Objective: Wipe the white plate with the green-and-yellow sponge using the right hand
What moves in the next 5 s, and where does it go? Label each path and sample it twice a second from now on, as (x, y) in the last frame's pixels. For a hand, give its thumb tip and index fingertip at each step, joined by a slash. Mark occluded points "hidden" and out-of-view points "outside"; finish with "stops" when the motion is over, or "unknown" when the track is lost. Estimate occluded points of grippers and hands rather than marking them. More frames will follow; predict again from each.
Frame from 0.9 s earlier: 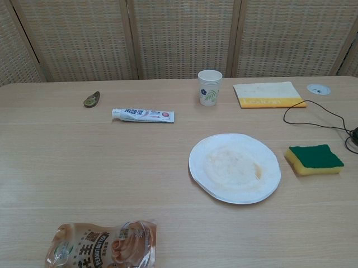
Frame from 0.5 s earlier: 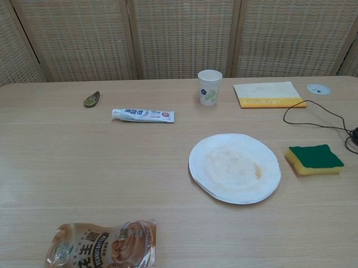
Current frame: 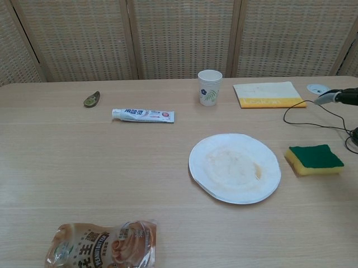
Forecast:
green-and-yellow sponge: (314, 160) (314, 160) (313, 159) (308, 156) (284, 145) (248, 147) (252, 162) (257, 173) (254, 167) (251, 161) (258, 169)
white plate: (235, 169) (235, 169) (235, 169) (235, 169) (235, 169) (235, 169) (237, 169) (243, 169) (244, 168) (243, 168) (250, 171)
right robot hand: (357, 151)/(315, 103) (331, 169)/(289, 123) (316, 171)/(285, 137) (300, 165)/(285, 144) (273, 147)/(264, 130) (238, 146)/(229, 129) (240, 163)/(232, 146) (243, 175)/(236, 159) (239, 168)/(233, 152) (238, 162)/(232, 148) (244, 171)/(237, 158)

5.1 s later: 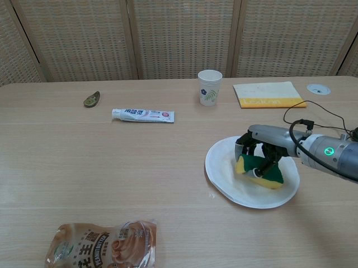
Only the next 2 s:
green-and-yellow sponge: (260, 171) (256, 165) (274, 128) (302, 137) (300, 145)
right robot hand: (245, 174)/(238, 161) (241, 167)/(235, 154) (259, 132)/(252, 118) (295, 136)/(282, 115) (314, 120)/(291, 66)

